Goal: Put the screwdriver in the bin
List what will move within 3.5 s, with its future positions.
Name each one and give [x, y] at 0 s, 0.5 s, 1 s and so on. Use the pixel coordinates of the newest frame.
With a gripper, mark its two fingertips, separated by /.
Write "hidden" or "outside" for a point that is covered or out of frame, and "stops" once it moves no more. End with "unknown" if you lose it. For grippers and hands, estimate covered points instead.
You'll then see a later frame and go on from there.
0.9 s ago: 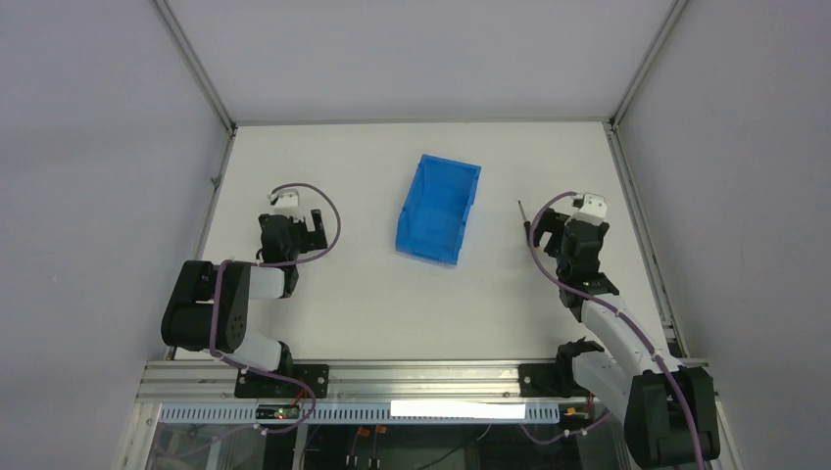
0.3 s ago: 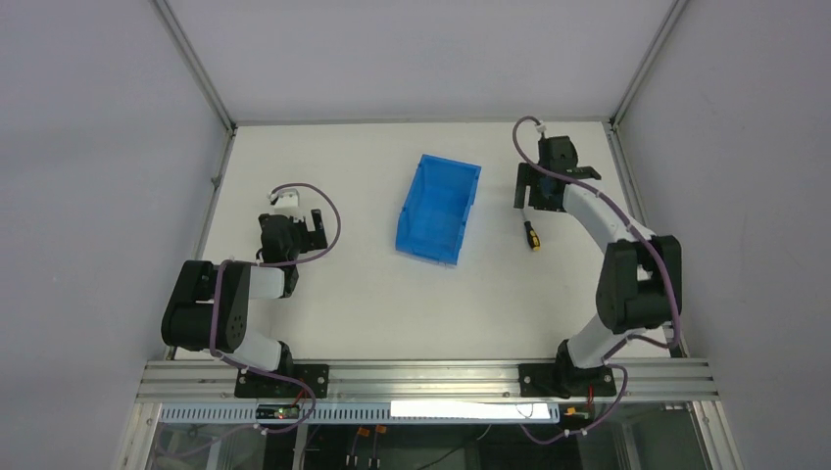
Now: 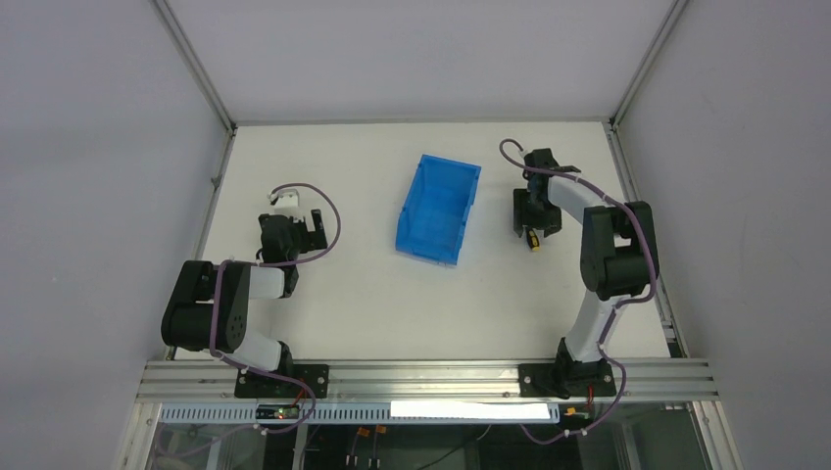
black and yellow screwdriver: [527, 226] [525, 195] [490, 166] [449, 181] [437, 215] [432, 221] stops
right gripper: [518, 234]/[545, 235] [520, 203]/[534, 204] [486, 178]/[495, 180] [445, 191]/[454, 192] [433, 221]/[441, 221] [426, 214]/[451, 215] [488, 195]/[519, 201] [520, 235]/[547, 246]

